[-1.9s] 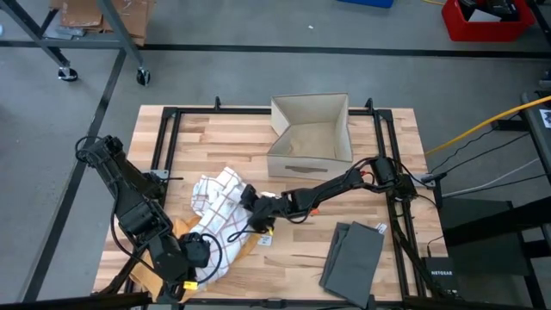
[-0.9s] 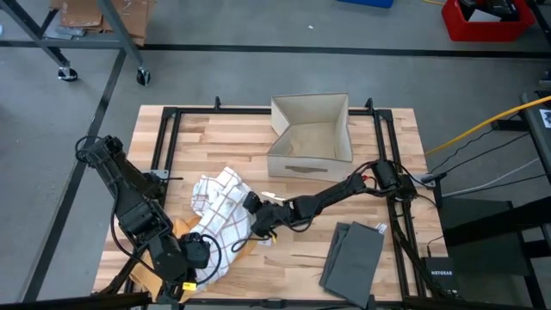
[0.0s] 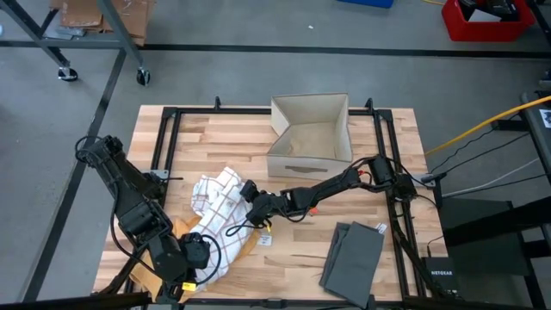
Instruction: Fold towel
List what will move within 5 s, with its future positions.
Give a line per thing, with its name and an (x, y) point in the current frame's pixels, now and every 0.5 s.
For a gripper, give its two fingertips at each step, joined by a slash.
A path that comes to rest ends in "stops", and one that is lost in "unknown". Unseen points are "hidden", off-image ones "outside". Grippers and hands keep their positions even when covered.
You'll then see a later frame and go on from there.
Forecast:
white checkered towel: (219, 224) (219, 224) (219, 224) (220, 221) (220, 213) (230, 187) (241, 152) (242, 124) (241, 91) (236, 79) (244, 79)
robot's left gripper: (196, 285)/(196, 285) (196, 285)/(196, 285) (196, 285)/(196, 285) (201, 282)/(201, 282) (195, 256)/(195, 256) (188, 216)/(188, 216) (186, 147)/(186, 147) (177, 106)/(177, 106) (146, 56)/(146, 56) (122, 23)/(122, 23) (140, 34)/(140, 34)
robot's right gripper: (244, 196)/(240, 193) (241, 197)/(237, 193) (239, 197)/(238, 197) (238, 183)/(238, 183) (235, 155)/(235, 155) (256, 104)/(256, 104) (291, 72)/(291, 72) (300, 42)/(300, 42) (324, 20)/(324, 20) outside (372, 6)/(372, 6)

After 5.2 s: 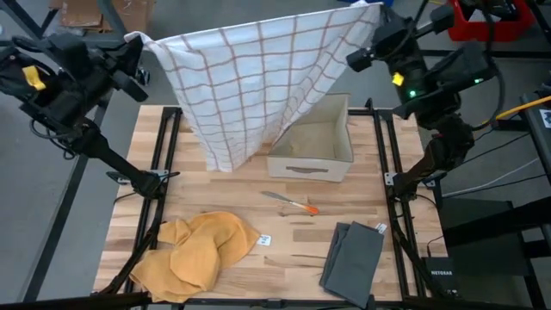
white checkered towel: (252, 79) (271, 90) (285, 98) (267, 96) (226, 93) (216, 96) (216, 118) (212, 135) (209, 139) (214, 139) (217, 136)
beige fabric bin: (310, 138) (310, 138) (310, 138) (310, 138) (310, 138) (310, 138) (310, 138) (310, 138) (310, 138) (315, 137) (321, 136)
robot's left gripper: (143, 35)/(143, 35) (175, 54)/(175, 54) (224, 79)/(224, 79) (180, 43)/(180, 43) (135, 20)/(135, 20) (126, 23)/(126, 23) (154, 55)/(154, 55) (173, 73)/(173, 73) (174, 74)/(174, 74) (180, 79)/(180, 79) (184, 91)/(184, 91)
robot's right gripper: (387, 1)/(387, 1) (413, 1)/(413, 1) (413, 1)/(413, 1) (391, 0)/(391, 0) (315, 17)/(316, 17) (308, 2)/(308, 2) (284, 58)/(284, 58) (267, 97)/(267, 97) (265, 127)/(265, 127) (288, 133)/(288, 133) (298, 121)/(298, 121)

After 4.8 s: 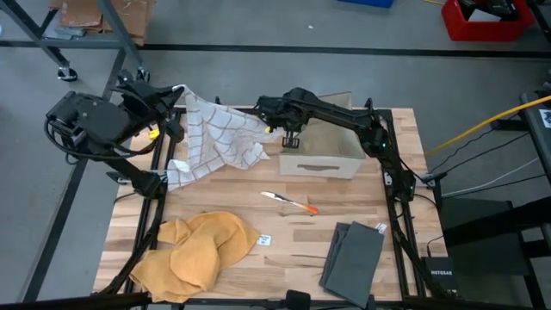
white checkered towel: (218, 139) (215, 131) (214, 116) (217, 86) (218, 71) (222, 89) (232, 122) (244, 158) (231, 155) (222, 132) (207, 110)
robot's left gripper: (182, 86)/(182, 86) (181, 86)/(181, 86) (155, 48)/(155, 48) (118, 13)/(118, 13) outside (118, 12)/(118, 12) (170, 83)/(170, 83) (203, 151)/(203, 151) (167, 102)/(167, 102) (148, 59)/(148, 59) (119, 30)/(119, 30)
robot's right gripper: (296, 122)/(296, 122) (293, 117)/(293, 117) (286, 72)/(286, 72) outside outside (319, 3)/(319, 3) (308, 59)/(308, 59) (313, 126)/(313, 125) (316, 75)/(316, 75) (301, 35)/(301, 35) (282, 13)/(282, 13)

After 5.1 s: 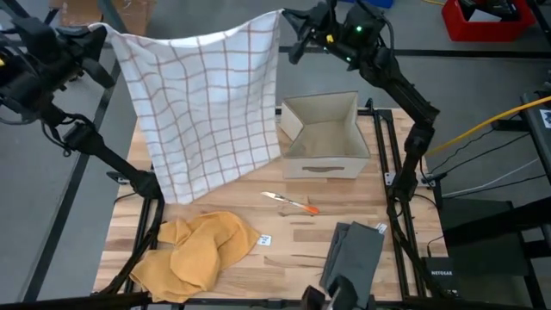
white checkered towel: (204, 106) (217, 87) (242, 129) (242, 144) (242, 155) (244, 153) (246, 151) (246, 131) (237, 104) (224, 85) (221, 74)
beige fabric bin: (325, 135) (325, 135) (325, 135) (325, 135) (326, 135) (335, 134) (343, 134) stops
robot's left gripper: (117, 29)/(117, 29) (132, 34)/(132, 34) (188, 94)/(188, 94) (210, 123)/(210, 123) (213, 126)/(213, 126) (214, 127)/(214, 127) (212, 125)/(212, 125) (204, 103)/(204, 103) (165, 47)/(165, 47) (124, 11)/(124, 11) outside
robot's right gripper: (282, 10)/(282, 10) (311, 17)/(311, 17) (308, 82)/(308, 82) (290, 115)/(290, 115) (304, 139)/(304, 139) (316, 130)/(316, 130) (311, 107)/(311, 107) (298, 71)/(298, 71) (326, 18)/(326, 18) outside outside

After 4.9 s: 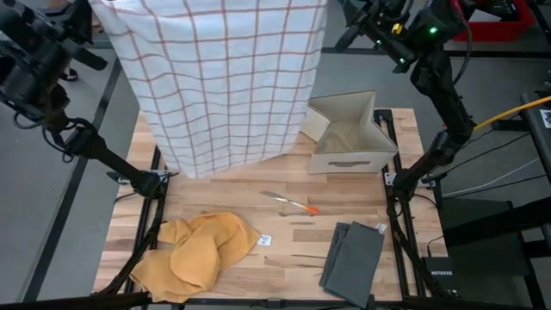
white checkered towel: (220, 76) (225, 68) (236, 84) (255, 111) (268, 141) (255, 155) (251, 174) (255, 178) (263, 191) (262, 195) (259, 194)
robot's left gripper: outside outside (137, 35)/(137, 35) (176, 96)/(176, 96) (176, 142)/(176, 142) (171, 147)/(171, 147) (187, 171)/(187, 171) (191, 197)/(191, 197) (199, 229)/(199, 229) (210, 246)/(210, 246) (206, 224)/(206, 224)
robot's right gripper: outside outside outside (359, 37)/(359, 37) (368, 74)/(368, 74) (353, 79)/(353, 79) (313, 103)/(313, 103) (321, 88)/(321, 88) (347, 101)/(347, 101) (327, 99)/(327, 99) (302, 106)/(302, 105)

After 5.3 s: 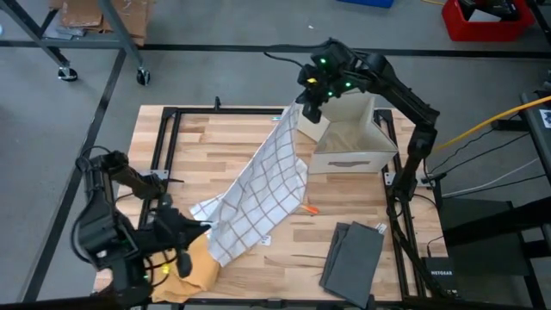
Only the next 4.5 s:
white checkered towel: (257, 193) (257, 193) (256, 193) (256, 195) (255, 204) (255, 206) (252, 202) (249, 198) (246, 193) (252, 200)
robot's left gripper: (212, 225)/(212, 225) (211, 227)/(211, 227) (205, 225)/(205, 225) (202, 221)/(202, 221) (203, 231)/(203, 231) (207, 233)/(207, 233) (197, 219)/(197, 219) (193, 197)/(193, 197) (180, 188)/(180, 188) (194, 205)/(194, 205)
robot's right gripper: (297, 101)/(297, 101) (289, 106)/(289, 106) (278, 105)/(278, 105) (283, 112)/(283, 112) (292, 139)/(292, 139) (298, 159)/(298, 159) (285, 136)/(285, 136) (283, 120)/(283, 120) (287, 124)/(287, 124) (303, 137)/(303, 136)

